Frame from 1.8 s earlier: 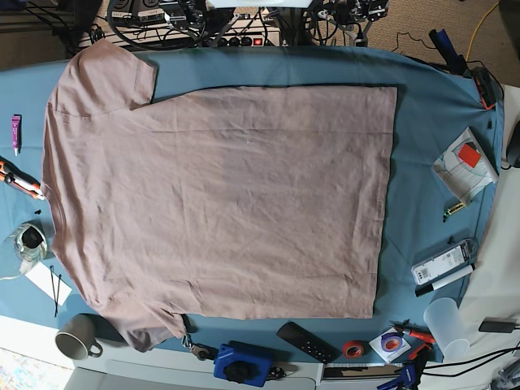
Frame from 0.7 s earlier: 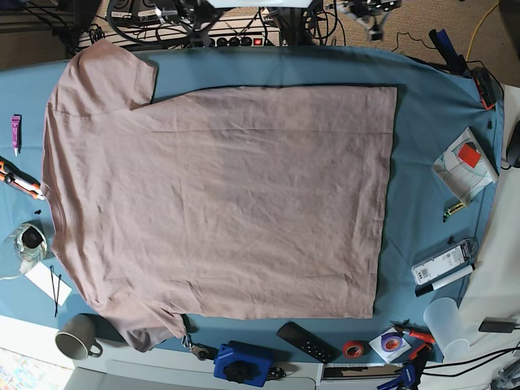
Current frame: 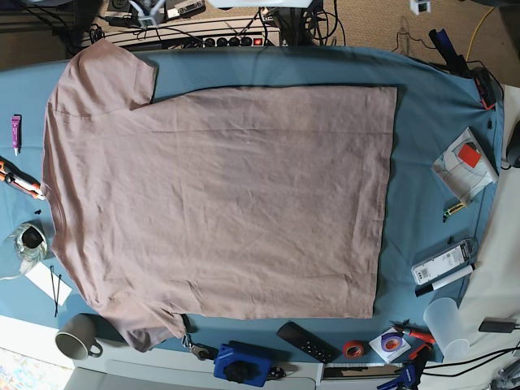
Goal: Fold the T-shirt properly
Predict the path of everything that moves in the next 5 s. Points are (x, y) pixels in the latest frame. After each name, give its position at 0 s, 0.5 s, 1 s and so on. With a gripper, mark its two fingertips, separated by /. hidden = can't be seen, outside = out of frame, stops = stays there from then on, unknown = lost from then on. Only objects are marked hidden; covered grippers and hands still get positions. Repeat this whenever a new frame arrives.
robot's left gripper: outside (420, 13)/(419, 13) (426, 65)/(425, 65) (426, 66)/(425, 66) (426, 66)/(425, 66) (427, 70)/(426, 70) (429, 92)/(427, 91) (423, 104)/(412, 106) (409, 108)/(399, 111) (408, 115)/(398, 117) (394, 106)/(383, 107)
robot's right gripper: outside (124, 17)/(124, 17) (82, 59)/(82, 59) (81, 64)/(60, 68) (56, 72)/(44, 70) (82, 68)/(74, 64) (100, 74)/(92, 70) stops

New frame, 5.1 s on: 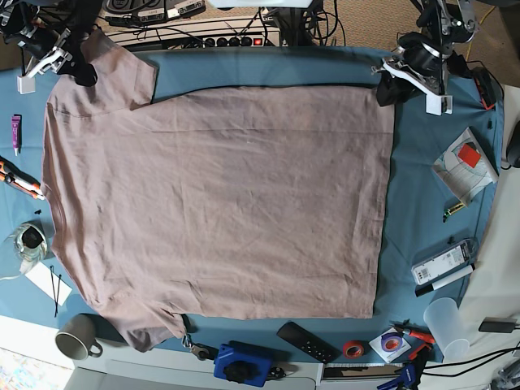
dusty pink T-shirt: (211, 198) (210, 198) (206, 193) (208, 184) (212, 179) (214, 179) (214, 188) (214, 198) (212, 205) (209, 212) (208, 216)
robot's left gripper: (392, 105)/(381, 106) (375, 116)/(371, 117) (382, 111)/(381, 111) (397, 94)/(396, 94) (419, 84)/(418, 84) (426, 112)/(425, 112) (407, 128)/(406, 128) (401, 157)/(400, 157) (382, 192)/(381, 192) (383, 218)/(382, 218) (381, 231)/(381, 231)
robot's right gripper: (102, 72)/(94, 69) (102, 73)/(100, 72) (79, 69)/(78, 68) (74, 56)/(74, 56) (75, 59)/(74, 59) (69, 85)/(68, 85) (75, 103)/(75, 103) (79, 131)/(78, 131) (81, 152)/(80, 152) (74, 171)/(73, 170) (85, 183)/(84, 183)

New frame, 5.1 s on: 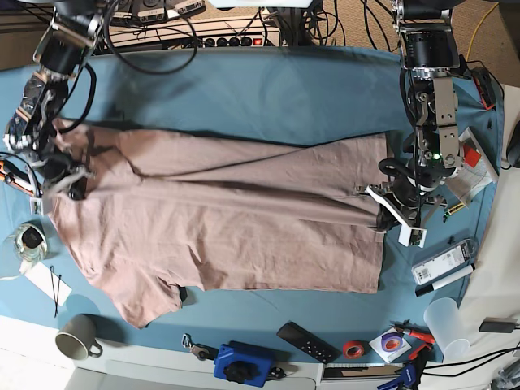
robot's left gripper: (382, 231)/(382, 231) (376, 223)/(375, 223) (376, 235)/(376, 235) (387, 241)/(364, 239) (378, 234)/(358, 231) (407, 178)/(387, 175) (428, 139)/(406, 135) (429, 144)/(407, 140) (420, 167)/(399, 163) (402, 182)/(383, 181) (383, 182)/(368, 183)
robot's right gripper: (85, 192)/(84, 191) (90, 201)/(89, 201) (89, 206)/(88, 205) (88, 217)/(80, 216) (48, 219)/(43, 216) (36, 174)/(27, 169) (43, 146)/(35, 140) (58, 148)/(52, 139) (70, 155)/(65, 147) stops

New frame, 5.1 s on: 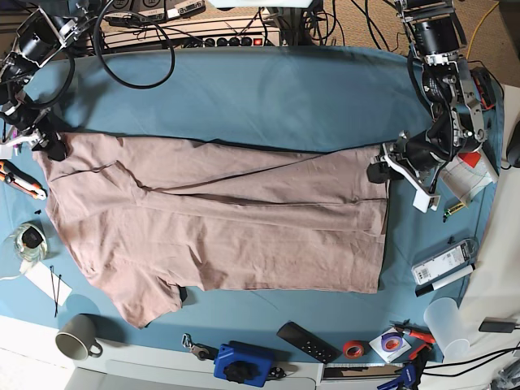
dusty pink T-shirt: (207, 219) (210, 218) (222, 210) (225, 179) (228, 170) (231, 161) (233, 154) (230, 153) stops
robot's left gripper: (382, 180)/(371, 181) (376, 173)/(375, 173) (399, 169)/(397, 169) (408, 128)/(406, 128) (424, 109)/(422, 109) (431, 102)/(416, 99) (439, 140)/(423, 135) (439, 136)/(423, 131) (434, 136)/(417, 132) stops
robot's right gripper: (71, 151)/(68, 146) (72, 148)/(71, 147) (60, 151)/(59, 151) (59, 120)/(58, 120) (65, 98)/(64, 97) (63, 109)/(60, 107) (31, 153)/(28, 151) (25, 173)/(21, 171) (49, 210)/(43, 209) (95, 234)/(87, 234) (119, 221)/(112, 220)

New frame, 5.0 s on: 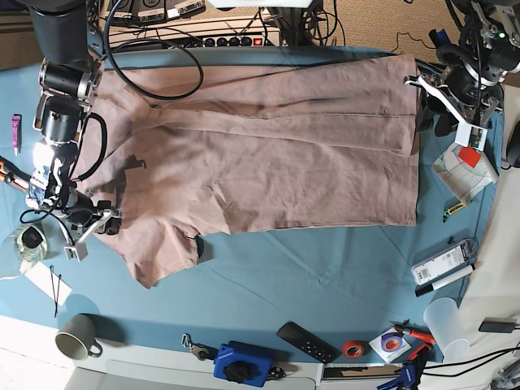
dusty pink T-shirt: (227, 151) (228, 151) (234, 145) (236, 142) stops
robot's left gripper: (435, 136)/(418, 132) (435, 136)/(418, 132) (435, 136)/(418, 132) (435, 137)/(418, 133) (435, 137)/(418, 133) (435, 137)/(418, 133) (441, 145)/(424, 141) (424, 188)/(403, 183) (421, 215)/(404, 214) (420, 221)/(404, 222) (383, 219)/(378, 220)
robot's right gripper: (119, 221)/(112, 220) (116, 206)/(115, 206) (118, 183)/(117, 183) (102, 167)/(101, 167) (88, 205)/(78, 206) (93, 223)/(85, 221) (126, 217)/(118, 216) (128, 213)/(121, 211) (129, 211)/(122, 210) (129, 211)/(122, 209) (130, 207)/(129, 207)

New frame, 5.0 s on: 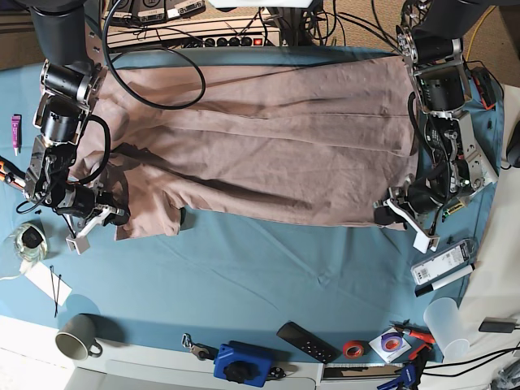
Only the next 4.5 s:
dusty pink T-shirt: (236, 141) (233, 142) (226, 146) (226, 136) (227, 125) (228, 117) (231, 114) stops
robot's left gripper: (383, 219)/(378, 220) (385, 213)/(384, 213) (387, 219)/(387, 219) (383, 205)/(382, 205) (400, 178)/(399, 178) (395, 156)/(395, 155) (395, 148)/(394, 148) (395, 131)/(394, 131) (403, 126)/(385, 116) (424, 132)/(402, 124)
robot's right gripper: (130, 207)/(129, 207) (117, 225)/(116, 225) (111, 251)/(110, 251) (91, 219)/(90, 219) (81, 187)/(80, 187) (78, 144)/(77, 144) (91, 112)/(90, 112) (80, 109)/(79, 109) (80, 108)/(72, 108) (82, 110)/(73, 110)

